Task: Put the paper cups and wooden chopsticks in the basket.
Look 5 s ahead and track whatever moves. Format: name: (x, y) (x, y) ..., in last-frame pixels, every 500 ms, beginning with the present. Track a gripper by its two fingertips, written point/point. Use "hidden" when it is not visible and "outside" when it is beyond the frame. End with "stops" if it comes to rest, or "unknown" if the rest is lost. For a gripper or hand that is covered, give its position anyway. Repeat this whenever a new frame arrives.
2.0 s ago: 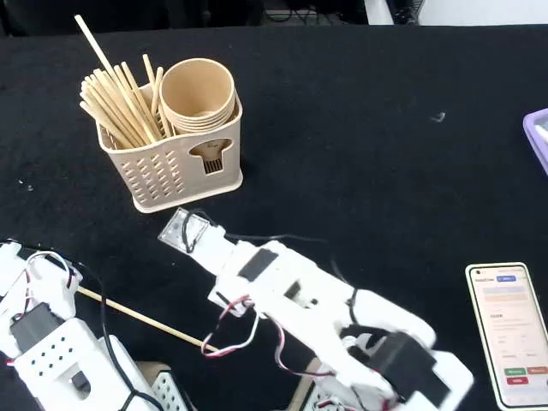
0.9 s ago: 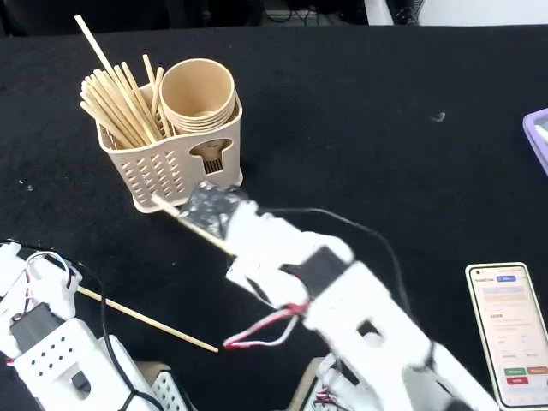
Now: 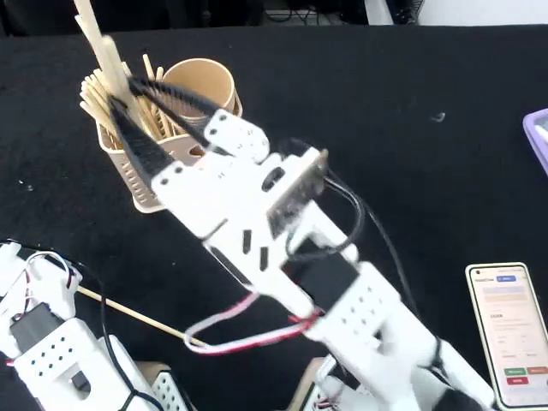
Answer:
wooden chopstick: (119, 87) (91, 41) (108, 72) (119, 105) (123, 118) stops
wooden chopstick: (135, 111) (106, 67) (124, 92) (128, 114) (130, 122) stops
wooden chopstick: (144, 318) (144, 318) (144, 318) (144, 318) (144, 318) (150, 314) (167, 305) (248, 278) (264, 272) hidden (259, 287)
right gripper: (110, 97)/(129, 80) (79, 42)/(96, 30) (102, 80)/(121, 62) (152, 192)/(175, 171) (167, 287)/(186, 265) (168, 331)/(178, 313) (182, 316)/(187, 309) (263, 294)/(272, 281) (252, 279)/(265, 259) (236, 276)/(249, 254) (238, 280)/(243, 273)

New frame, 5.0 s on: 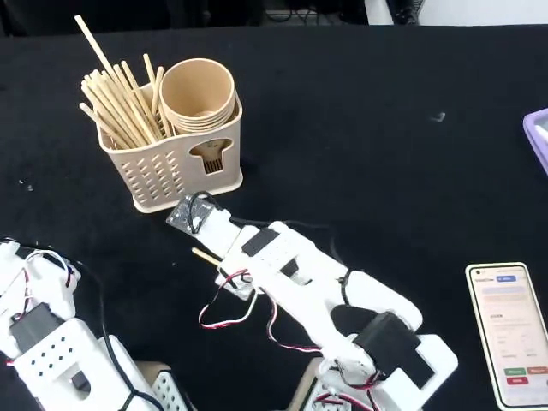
wooden chopstick: (259, 287) (245, 256) (183, 163) (104, 85) (93, 52) (94, 75) (111, 114) (118, 130) stops
left gripper: (41, 291)/(48, 286) (41, 291)/(48, 286) (41, 291)/(48, 286) (41, 291)/(48, 286) (41, 291)/(48, 286) (41, 291)/(48, 286) (41, 291)/(48, 286) (46, 288)/(53, 283) (60, 282)/(66, 278) (83, 276)/(90, 273) (113, 278)/(120, 277)
right gripper: (238, 280)/(243, 273) (225, 247)/(232, 239) (166, 151)/(175, 141) (79, 69)/(91, 59) (69, 35)/(80, 26) (77, 58)/(88, 49) (96, 68)/(111, 55) (192, 100)/(205, 91) (278, 175)/(286, 171) (297, 223)/(304, 221) (321, 255)/(328, 253)

